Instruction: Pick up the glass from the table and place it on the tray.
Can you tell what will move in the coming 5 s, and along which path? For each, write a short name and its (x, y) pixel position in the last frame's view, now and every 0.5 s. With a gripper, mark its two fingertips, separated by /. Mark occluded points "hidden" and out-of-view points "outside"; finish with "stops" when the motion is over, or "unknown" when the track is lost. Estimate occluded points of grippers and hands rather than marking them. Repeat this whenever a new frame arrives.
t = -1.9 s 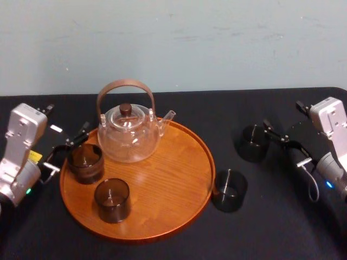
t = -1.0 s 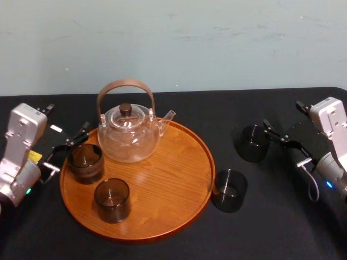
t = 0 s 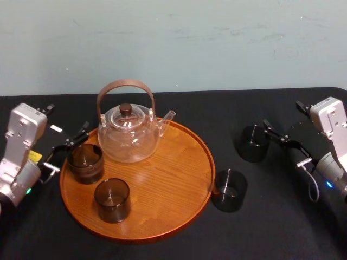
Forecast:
robot's right gripper: (267, 119)/(298, 103) (267, 120)/(298, 104) (272, 132)/(303, 117) (272, 157)/(300, 141) (261, 185)/(286, 163) (249, 197)/(271, 172) (238, 198)/(259, 173) (231, 199)/(252, 174) (225, 198)/(246, 173) (220, 197)/(241, 172) (216, 198)/(236, 173)

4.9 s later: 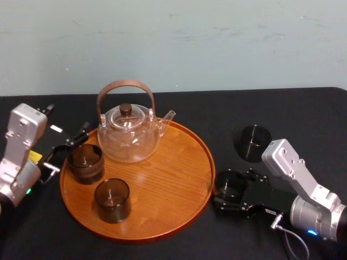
smoky glass cup: (230, 191) (230, 191) (229, 190) (235, 184) (232, 168) (203, 166) (178, 179) (171, 186) (167, 192) (168, 193) (168, 195)
robot's right gripper: (216, 198)/(236, 173) (217, 197)/(236, 173) (217, 196)/(235, 174) (223, 192)/(242, 170) (221, 173)/(240, 149) (191, 175)/(208, 150) (165, 188)/(182, 161) (154, 199)/(170, 172) (155, 201)/(171, 174) (156, 203)/(172, 177) (156, 204)/(173, 177)

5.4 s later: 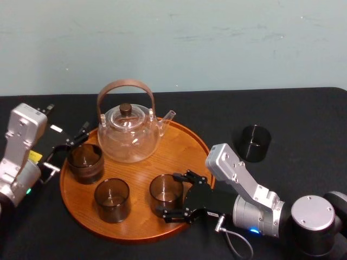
robot's right gripper: (156, 205)/(174, 176) (166, 205)/(183, 176) (193, 201)/(210, 172) (229, 174)/(252, 152) (254, 160)/(280, 146) (255, 150)/(282, 138) (248, 147)/(275, 136) (243, 142)/(269, 132) (239, 142)/(265, 132) stops

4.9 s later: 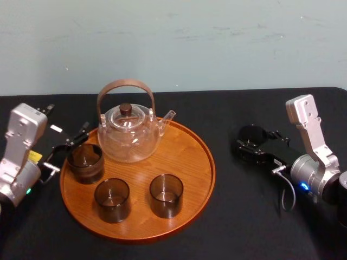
smoky glass cup: (252, 143) (231, 141) (211, 140) (187, 147) (180, 149) (180, 149) (181, 151) (182, 154) stops
robot's right gripper: (240, 141)/(264, 132) (237, 135)/(261, 124) (203, 139)/(225, 123) (172, 151)/(192, 133) (167, 152)/(188, 135) (168, 150)/(188, 133) (171, 154)/(190, 137) (171, 155)/(191, 138) (171, 156)/(192, 138) (174, 156)/(195, 138) (195, 161)/(216, 141)

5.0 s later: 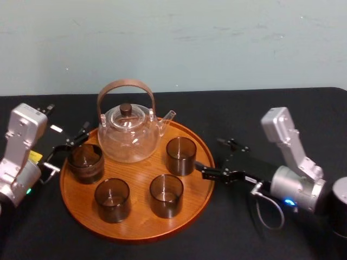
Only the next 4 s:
robot's right gripper: (195, 161)/(216, 141) (232, 140)/(257, 123) (254, 126)/(284, 115) stops

